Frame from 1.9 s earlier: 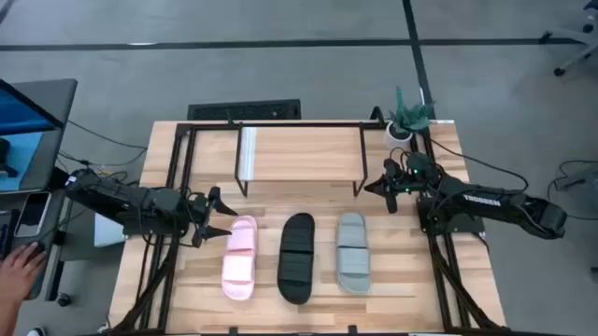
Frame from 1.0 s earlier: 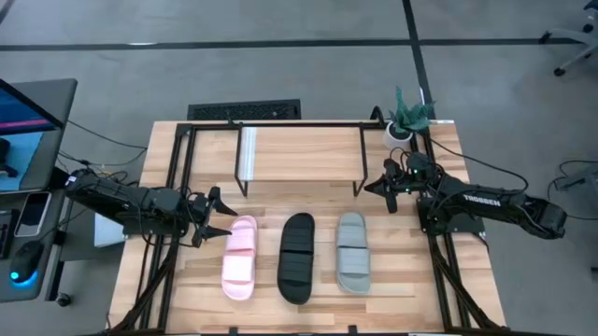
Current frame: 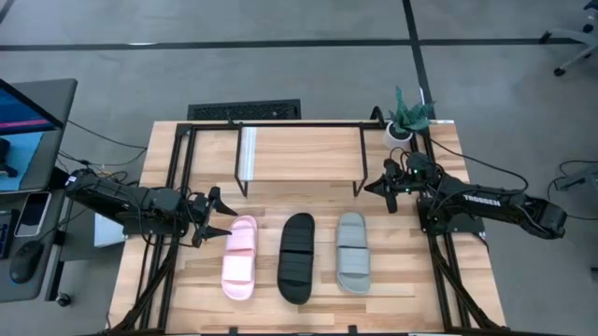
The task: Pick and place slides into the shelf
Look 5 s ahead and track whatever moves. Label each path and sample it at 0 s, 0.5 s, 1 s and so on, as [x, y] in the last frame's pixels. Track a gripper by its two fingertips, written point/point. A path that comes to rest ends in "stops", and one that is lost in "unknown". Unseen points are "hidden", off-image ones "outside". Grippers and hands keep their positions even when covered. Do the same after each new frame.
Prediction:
robot's left gripper: [237, 216]/[231, 232] [238, 208]/[234, 224] [230, 177]/[235, 191] [220, 164]/[228, 174] [221, 166]/[230, 176] [225, 170]/[231, 180] [220, 161]/[225, 175] [206, 150]/[208, 166] [209, 158]/[208, 174] [205, 159]/[204, 175] [209, 174]/[208, 190]
robot's right gripper: [364, 188]/[364, 188] [364, 188]/[364, 188] [364, 186]/[364, 186] [361, 178]/[361, 178] [360, 172]/[360, 172] [359, 181]/[359, 181] [370, 161]/[370, 161] [433, 126]/[433, 126] [429, 114]/[429, 114] [463, 158]/[463, 158] [429, 171]/[429, 171]

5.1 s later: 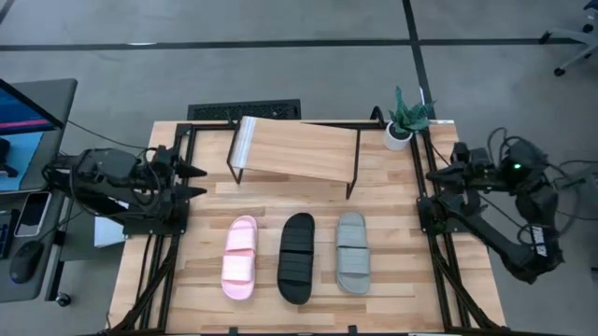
robot's left gripper: [209, 174]/[208, 190] [219, 193]/[220, 207] [222, 194]/[224, 207] [220, 186]/[224, 200] stops
robot's right gripper: [424, 174]/[424, 174] [411, 190]/[411, 190] [399, 193]/[399, 193] [393, 166]/[393, 166] [380, 177]/[380, 177] [362, 198]/[362, 198] [354, 200]/[354, 200] [350, 193]/[350, 193] [352, 181]/[352, 181] [356, 173]/[356, 173] [357, 169]/[357, 169]

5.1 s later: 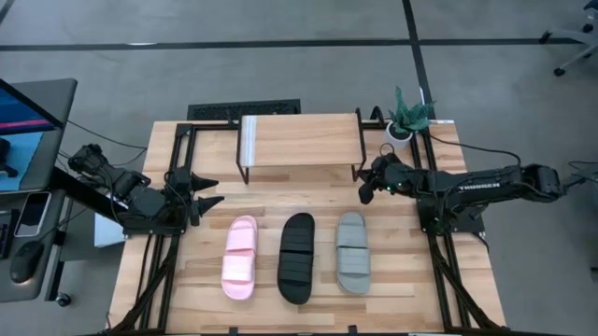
robot's left gripper: [219, 183]/[224, 197] [220, 179]/[224, 196] [207, 160]/[209, 181] [200, 151]/[200, 170] [205, 151]/[209, 168] [187, 134]/[189, 142] [185, 167]/[185, 168] [201, 194]/[201, 194] [208, 207]/[208, 207] [211, 208]/[211, 209] [206, 202]/[206, 202]
robot's right gripper: [355, 173]/[355, 172] [353, 174]/[353, 174] [378, 154]/[378, 154] [395, 142]/[395, 142] [395, 142]/[395, 142] [400, 140]/[400, 140] [413, 154]/[413, 154] [405, 176]/[405, 176] [394, 190]/[394, 190] [396, 191]/[396, 191] [388, 195]/[388, 195]

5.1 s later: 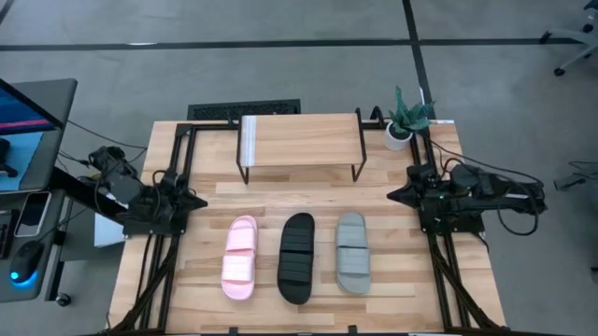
robot's left gripper: [208, 204]/[208, 204] [216, 219]/[216, 219] stops
robot's right gripper: [387, 196]/[387, 196] [386, 200]/[386, 200] [388, 210]/[388, 210] [386, 221]/[387, 220] [382, 227]/[384, 226] [377, 237]/[382, 236] [370, 243]/[376, 243] [361, 247]/[368, 247] [355, 251]/[362, 251] stops

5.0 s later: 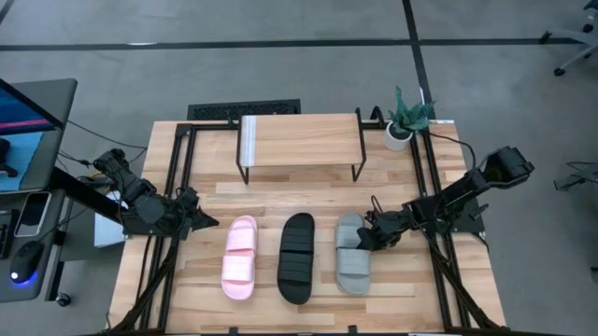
grey slide sandal: [353, 253] [353, 253] [353, 253] [352, 252] [357, 227] [364, 192] [363, 167] [361, 144] [358, 124] [351, 120] [348, 117]
robot's right gripper: [356, 251]/[360, 251] [357, 252]/[360, 252] [357, 251]/[360, 251] [356, 251]/[358, 251] [358, 234]/[360, 233] [369, 192]/[372, 189] [373, 157]/[375, 154] [371, 136]/[373, 133] [365, 123]/[368, 122] [356, 117]/[358, 117] [351, 116]/[353, 115]

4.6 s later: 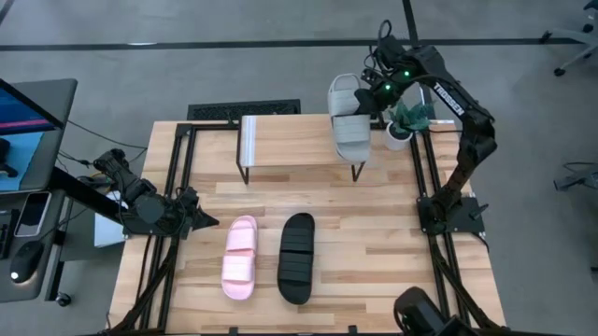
grey slide sandal: [349, 119] [348, 116] [347, 116] [348, 120] [347, 123] [347, 123] [343, 130] [344, 133] stops
robot's right gripper: [354, 117]/[357, 117] [350, 116]/[353, 116] [352, 114]/[355, 114] [352, 122]/[356, 122] [351, 123]/[354, 123] [352, 123]/[356, 123] [346, 131]/[350, 131] [348, 131]/[354, 130] [351, 130]/[359, 129] [352, 129]/[361, 128] [353, 127]/[363, 126]

